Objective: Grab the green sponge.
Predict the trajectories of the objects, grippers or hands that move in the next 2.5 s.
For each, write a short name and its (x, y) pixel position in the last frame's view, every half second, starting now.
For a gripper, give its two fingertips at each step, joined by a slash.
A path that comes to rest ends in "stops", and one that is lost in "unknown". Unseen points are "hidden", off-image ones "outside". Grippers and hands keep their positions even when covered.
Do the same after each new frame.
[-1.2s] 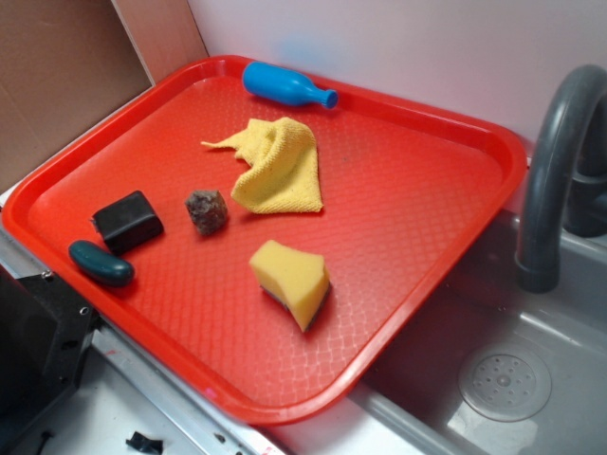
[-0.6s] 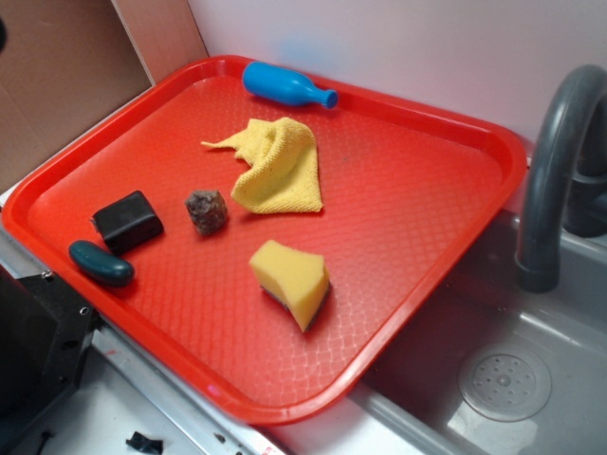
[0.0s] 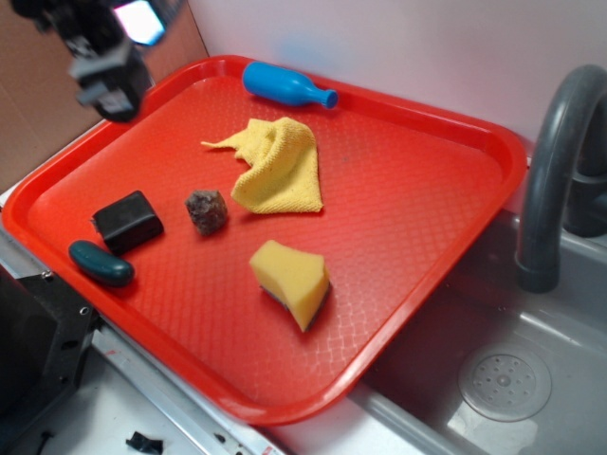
yellow sponge with green scouring pad: (290, 282) (290, 283) (290, 286) (289, 288) (271, 247) (225, 139)
robot's right gripper: (166, 38)/(149, 91) (273, 122)/(222, 186) (305, 209)/(249, 266) (317, 258)/(267, 317) (304, 274)/(277, 308) (244, 158)/(238, 183)

